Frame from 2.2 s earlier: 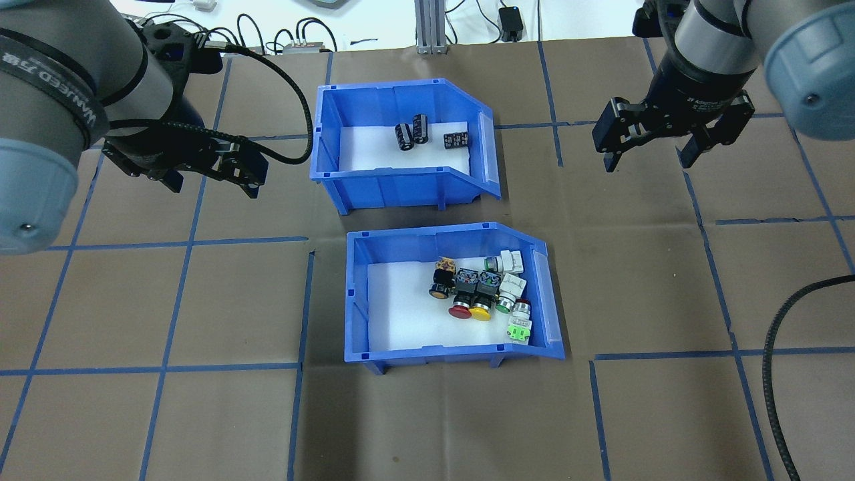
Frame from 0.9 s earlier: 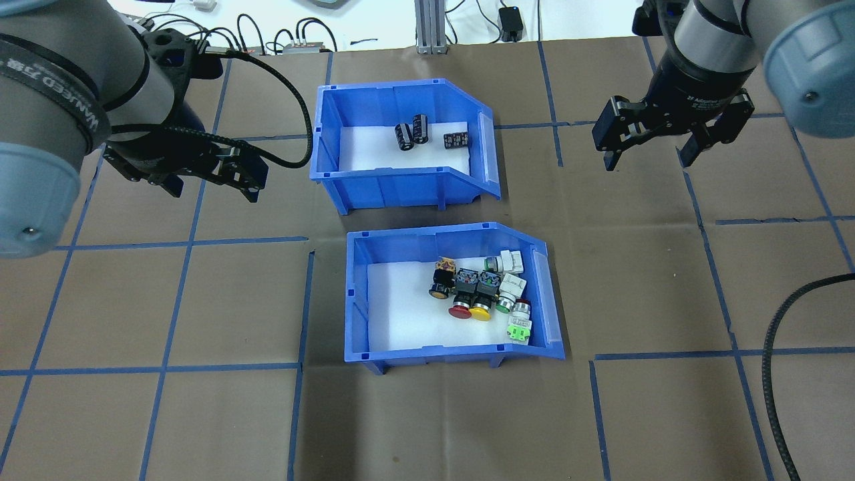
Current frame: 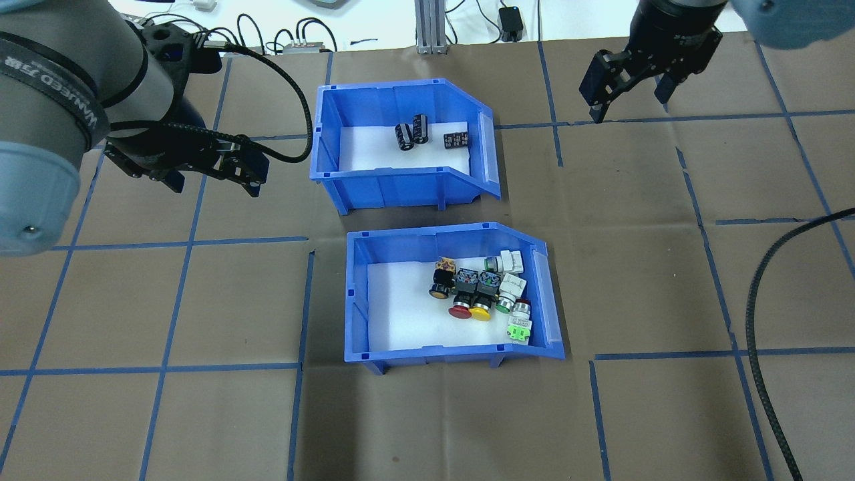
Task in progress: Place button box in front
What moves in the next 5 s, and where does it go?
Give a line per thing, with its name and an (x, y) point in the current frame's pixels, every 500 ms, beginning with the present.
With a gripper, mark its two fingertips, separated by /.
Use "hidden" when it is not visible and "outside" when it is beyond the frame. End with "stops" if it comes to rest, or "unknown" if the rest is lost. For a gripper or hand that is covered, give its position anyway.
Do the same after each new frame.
blue bin with push buttons: (453, 297) (453, 297) (453, 297) (453, 297) (453, 297) (453, 297) (453, 297) (453, 297) (453, 297) (452, 286) (438, 253)
blue bin with black capacitors: (405, 146) (405, 146) (405, 146) (405, 146) (405, 146) (405, 146) (405, 146) (403, 144) (415, 128) (467, 95) (571, 61)
robot's left gripper: (186, 186)/(256, 190) (193, 202)/(264, 190) (215, 286)/(271, 240) (263, 393)/(286, 325) (317, 420)/(330, 350) (367, 410)/(372, 344) (395, 400)/(397, 336) (417, 381)/(417, 322) (425, 368)/(424, 336) (431, 349)/(431, 349) (430, 313)/(430, 313)
robot's right gripper: (595, 117)/(655, 98) (544, 83)/(583, 46) (469, 104)/(491, 61) (407, 153)/(419, 109) (385, 182)/(391, 139) (381, 195)/(385, 151) (386, 201)/(389, 171) (385, 182)/(385, 176) (391, 166)/(391, 166) (445, 125)/(445, 125) (555, 90)/(555, 90)

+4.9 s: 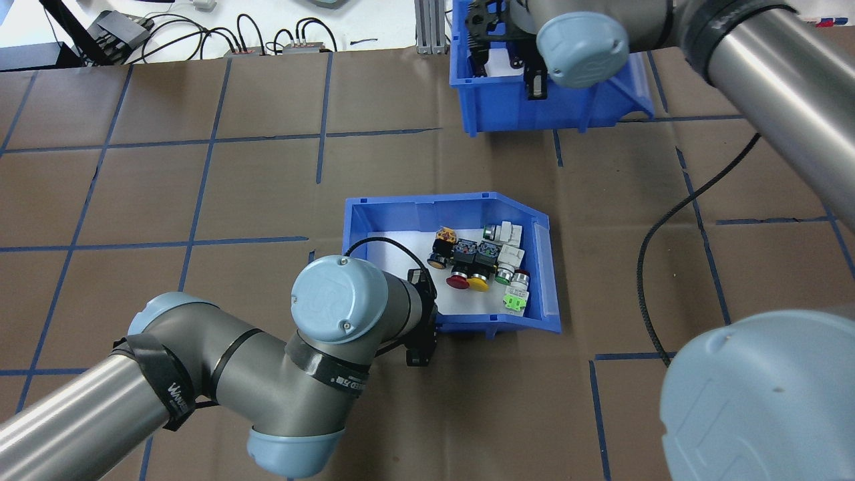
blue bin with push buttons: (450, 263) (388, 215) (322, 173) (354, 128) (414, 113) (440, 108) stops
blue bin with black capacitors: (549, 63) (655, 61) (714, 93) (727, 146) (728, 160) (729, 160) (727, 163) (713, 186) (667, 229) (608, 266) (567, 285)
robot's left gripper: (435, 322)/(435, 322) (367, 268)/(367, 268) (300, 221)/(300, 221) (334, 169)/(334, 169) (400, 155)/(400, 142) (429, 162)/(433, 119) (397, 165)/(410, 117) (267, 172)/(312, 127) (171, 202)/(249, 184) (154, 230)/(229, 234) (149, 233)/(224, 238)
robot's right gripper: (532, 94)/(532, 94) (648, 90)/(648, 90) (716, 131)/(716, 131) (738, 195)/(738, 195) (741, 207)/(741, 207) (744, 207)/(744, 206) (744, 207)/(744, 207) (729, 231)/(729, 231) (670, 289)/(670, 289) (607, 322)/(607, 322) (566, 348)/(566, 347)

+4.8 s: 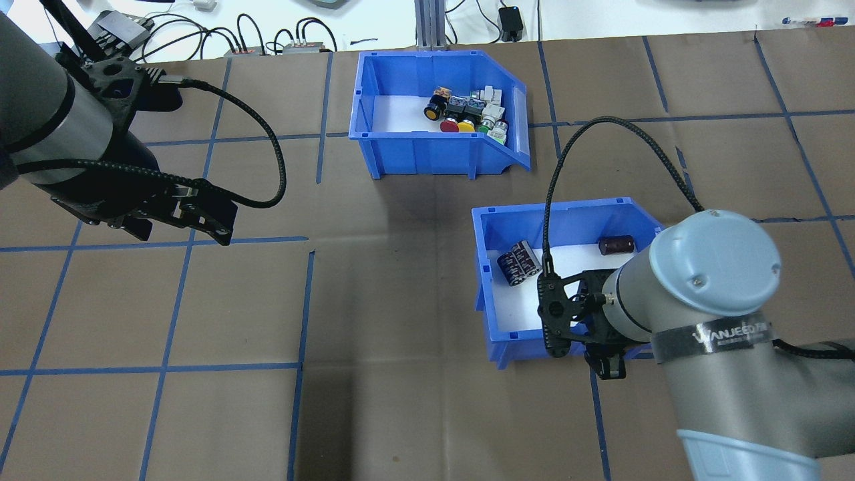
blue bin with black capacitors: (578, 282) (555, 287) (530, 292) (507, 294) (494, 295) (490, 300) stops
robot's left gripper: (151, 233)/(226, 238) (148, 232)/(223, 237) (149, 223)/(223, 229) (178, 220)/(250, 229) (186, 225)/(257, 235) (176, 229)/(248, 241) (175, 228)/(247, 242) (171, 223)/(243, 237) stops
robot's right gripper: (581, 337)/(580, 336) (554, 349)/(554, 349) (521, 348)/(521, 347) (491, 350)/(491, 350) (478, 354)/(478, 347) (474, 383)/(473, 321) (474, 364)/(474, 302) (505, 312)/(512, 247) (587, 230)/(616, 173) (623, 162)/(687, 136) (607, 139)/(677, 136)

